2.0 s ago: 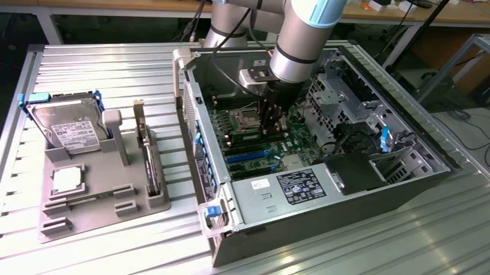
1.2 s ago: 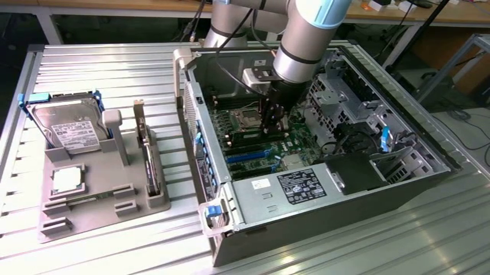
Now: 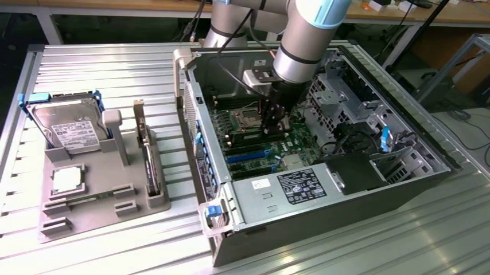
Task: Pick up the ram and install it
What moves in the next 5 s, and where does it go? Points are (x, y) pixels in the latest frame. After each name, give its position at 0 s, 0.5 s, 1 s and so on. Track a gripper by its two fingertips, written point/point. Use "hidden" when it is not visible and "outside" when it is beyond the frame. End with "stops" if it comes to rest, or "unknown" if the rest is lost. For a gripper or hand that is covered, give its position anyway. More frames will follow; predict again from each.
gripper: (266, 136)/(266, 138) (266, 136)/(266, 138) (266, 136)/(266, 138) (266, 137)/(266, 138) (266, 137)/(266, 138) (265, 137)/(266, 139) (265, 136)/(266, 140) (266, 131)/(268, 135) (269, 123)/(269, 123) stops

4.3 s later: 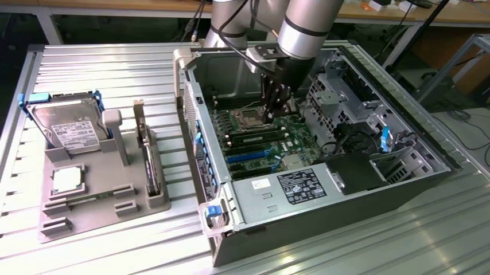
gripper: (269, 123)/(269, 123) (269, 123)/(269, 123) (277, 121)/(277, 122) (284, 125)/(284, 125) (284, 128)/(284, 128) (284, 133)/(284, 133) (270, 131)/(270, 131) (252, 133)/(252, 133) (242, 136)/(242, 136) (242, 134)/(242, 134) (253, 126)/(253, 126)

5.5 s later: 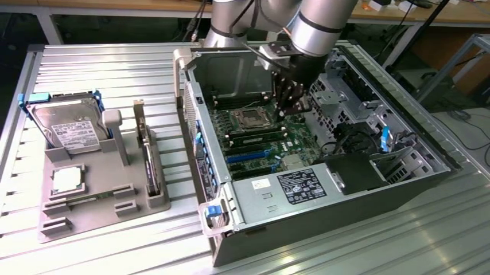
gripper: (275, 122)/(275, 122) (284, 113)/(284, 113) (288, 103)/(288, 103) stops

